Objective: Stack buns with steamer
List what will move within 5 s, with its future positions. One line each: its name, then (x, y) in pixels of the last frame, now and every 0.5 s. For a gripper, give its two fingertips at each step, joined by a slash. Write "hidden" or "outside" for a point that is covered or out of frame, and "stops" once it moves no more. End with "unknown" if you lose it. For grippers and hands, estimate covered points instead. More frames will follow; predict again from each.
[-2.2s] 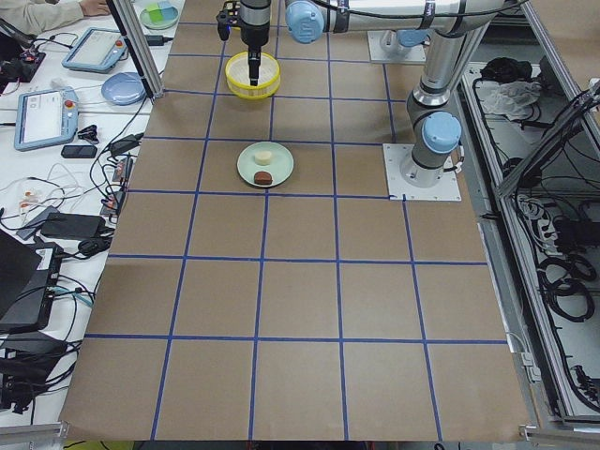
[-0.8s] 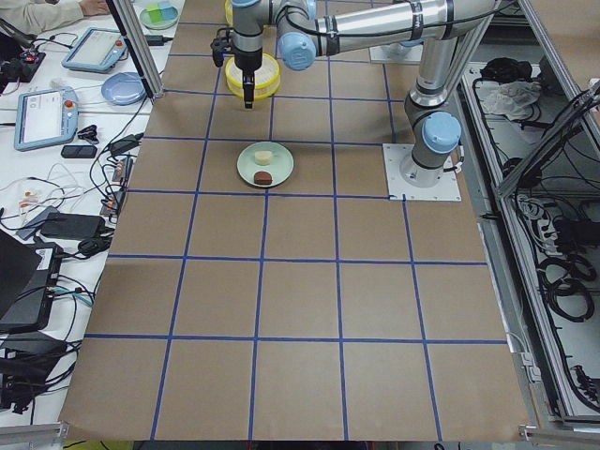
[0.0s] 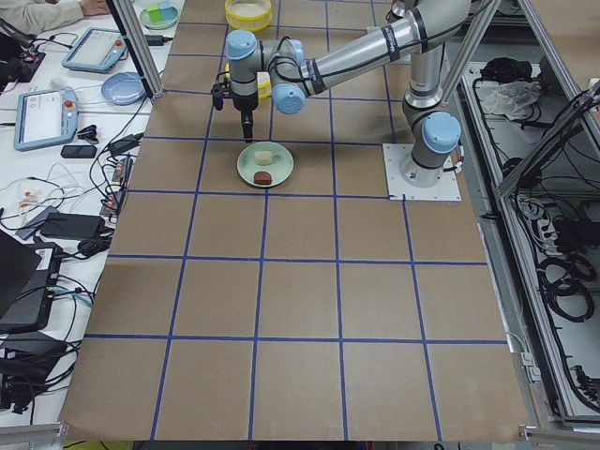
pale cream bun: (263, 157) (263, 157) (263, 157) (261, 149) (248, 112) (234, 75) hidden hidden hidden hidden hidden
robot's left gripper: (249, 142)/(248, 123) (254, 156)/(255, 138) (260, 166)/(260, 149) (255, 160)/(255, 156) (234, 128)/(233, 125) (229, 80)/(229, 78) (239, 75)/(238, 73) (245, 83)/(242, 70) (246, 81)/(238, 60) (233, 89)/(229, 68) (232, 121)/(228, 99)
robot's right gripper: outside outside outside outside (252, 2)/outside (253, 0)/outside outside outside outside outside outside

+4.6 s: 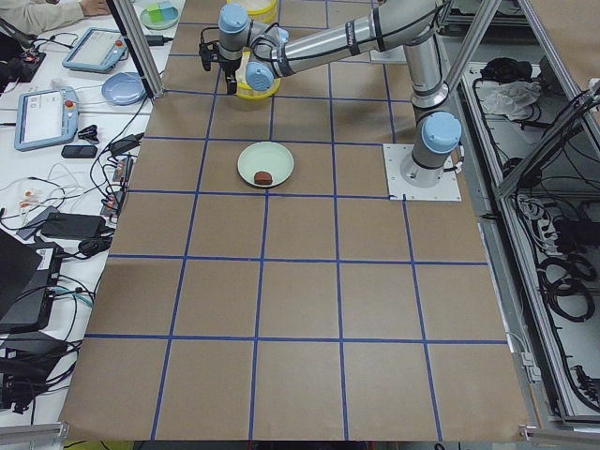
brown bun: (262, 177) (262, 177) (262, 177) (262, 177) (262, 177) (258, 176) (252, 171) (245, 166) (243, 163) (241, 161) (238, 128)
yellow steamer basket: (252, 7) (244, 18) (246, 38) (249, 55) (249, 58) stops
robot's left gripper: (230, 93)/(226, 72) (234, 128)/(231, 107) (253, 166)/(254, 145) (262, 180)/(263, 160) (263, 181)/(264, 169) (260, 178)/(260, 176) (250, 171)/(250, 169) (244, 167)/(244, 165) (243, 166)/(243, 164) (242, 163)/(242, 161) (233, 135)/(233, 134)
robot's right gripper: outside (246, 1)/outside (249, 26)/(250, 24) (257, 42)/(258, 40) (258, 43)/(259, 42) (258, 44)/(259, 42) (257, 45)/(260, 40) (256, 46)/(261, 38) (256, 39)/(261, 31) (266, 12)/(270, 3) outside

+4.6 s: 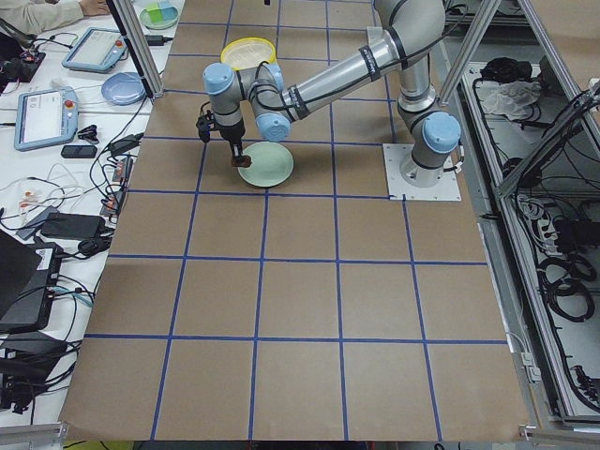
brown bun: (241, 160) (238, 120) (234, 80) (234, 60) (236, 61) (239, 62) (239, 64) hidden hidden hidden (239, 64)
robot's left gripper: (241, 160)/(240, 159) (233, 126)/(232, 124) (228, 74)/(228, 73) (233, 55)/(232, 53) (244, 59)/(241, 55) (249, 62)/(240, 49) (251, 63)/(237, 44) (242, 68)/(233, 46) (234, 99)/(233, 79) (245, 108)/(246, 89) (259, 91)/(261, 72)
robot's right gripper: (268, 4)/outside outside stops

